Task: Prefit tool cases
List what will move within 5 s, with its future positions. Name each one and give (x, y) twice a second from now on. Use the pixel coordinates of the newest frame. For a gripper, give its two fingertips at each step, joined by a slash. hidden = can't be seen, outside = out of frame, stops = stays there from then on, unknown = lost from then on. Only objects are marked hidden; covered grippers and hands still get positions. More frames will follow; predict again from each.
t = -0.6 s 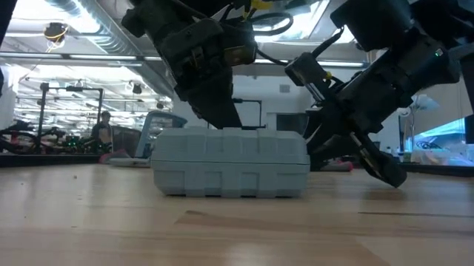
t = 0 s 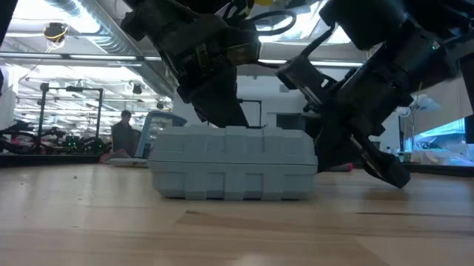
gray plastic tool case: (233, 163) (228, 162) (224, 160) (224, 160) (224, 160) (217, 160) (210, 160) stops
robot's left gripper: (236, 174)/(236, 174) (243, 160)/(243, 160) (231, 113)/(231, 113) (147, 129)/(147, 129) (140, 174)/(140, 174) (172, 166)/(172, 166) (160, 130)/(160, 130) (167, 23)/(167, 23) (120, 27)/(120, 27) (149, 56)/(149, 56) (137, 121)/(137, 121)
robot's right gripper: (288, 196)/(288, 196) (295, 187)/(295, 187) (296, 163)/(296, 163) (282, 159)/(282, 159) (272, 157)/(272, 157) (277, 165)/(277, 165) (303, 162)/(303, 162) (289, 106)/(289, 106) (267, 74)/(267, 74) (323, 104)/(323, 104) (339, 135)/(339, 135)

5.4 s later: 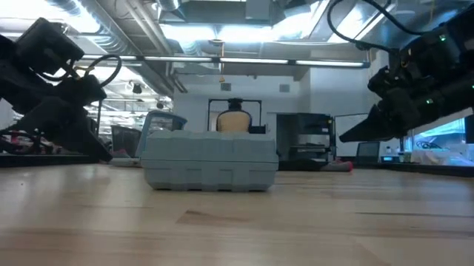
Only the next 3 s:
robot's left gripper: (111, 159)/(111, 159) (125, 124)/(125, 124) (127, 57)/(127, 57) stops
robot's right gripper: (341, 140)/(341, 140) (356, 106)/(356, 106) (365, 55)/(365, 55) (365, 58)/(365, 58) (364, 73)/(364, 73) stops

